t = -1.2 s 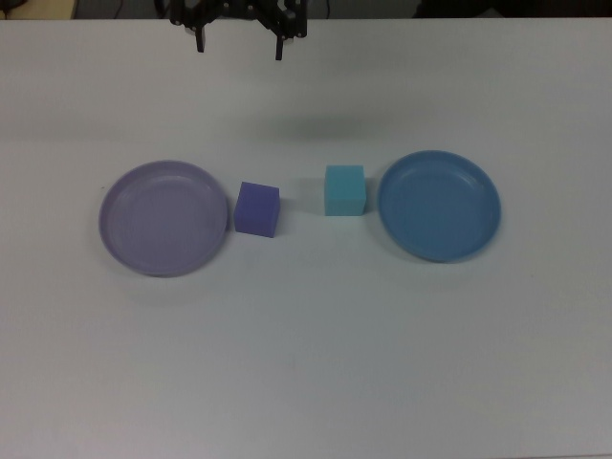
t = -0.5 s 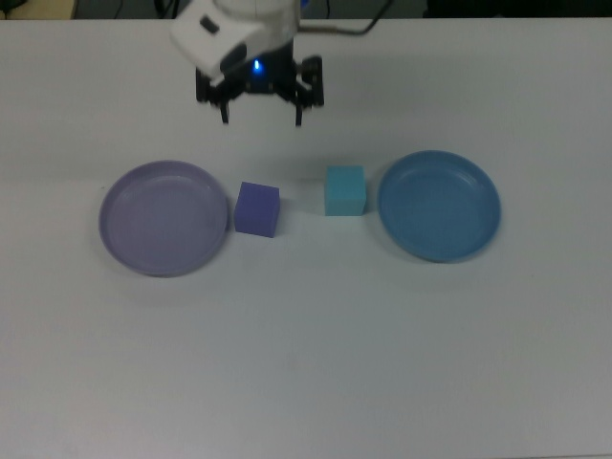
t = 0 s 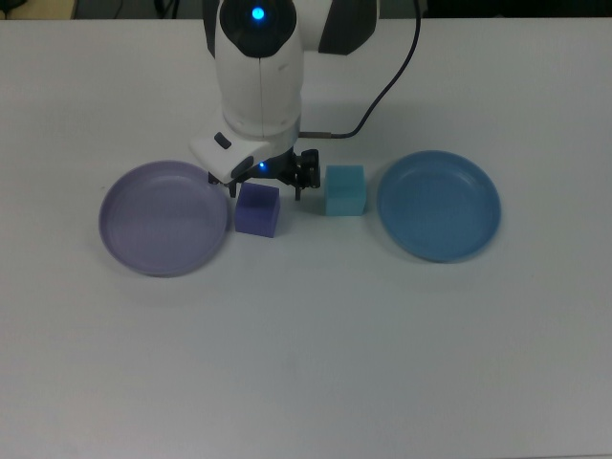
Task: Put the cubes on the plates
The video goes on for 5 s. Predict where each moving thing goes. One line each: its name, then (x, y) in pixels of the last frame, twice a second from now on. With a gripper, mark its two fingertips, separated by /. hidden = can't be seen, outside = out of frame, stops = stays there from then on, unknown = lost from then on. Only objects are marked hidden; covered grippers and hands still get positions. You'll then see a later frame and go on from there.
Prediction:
purple cube: (257, 209) (257, 209) (254, 209) (246, 204) (210, 203) (157, 212) stops
gripper: (237, 194)/(296, 196) (223, 191)/(280, 195) (227, 197)/(280, 201) (236, 202)/(270, 203) (189, 184)/(225, 185) (135, 198)/(182, 203) (209, 189)/(268, 188) (298, 180)/(354, 174) (315, 178)/(369, 169) (319, 191)/(370, 182) (325, 184)/(359, 178)

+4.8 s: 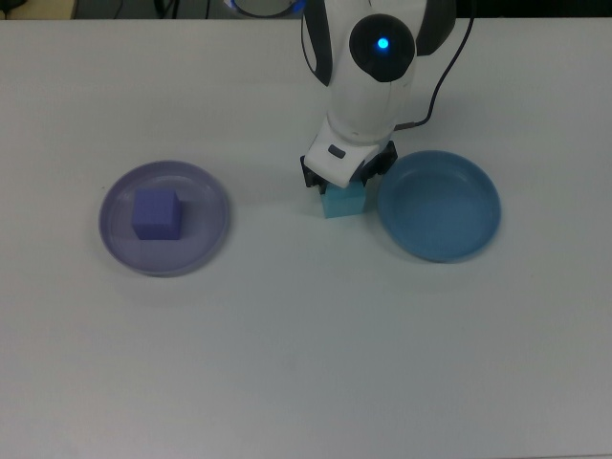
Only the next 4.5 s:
light blue cube: (343, 191) (361, 180) (398, 193) (414, 197) stops
gripper: (325, 191)/(362, 185) (343, 177)/(377, 171) (405, 180)/(437, 172) (394, 180)/(450, 172) (298, 101)/(364, 107) (216, 70)/(285, 77) (206, 61)/(275, 69) stops

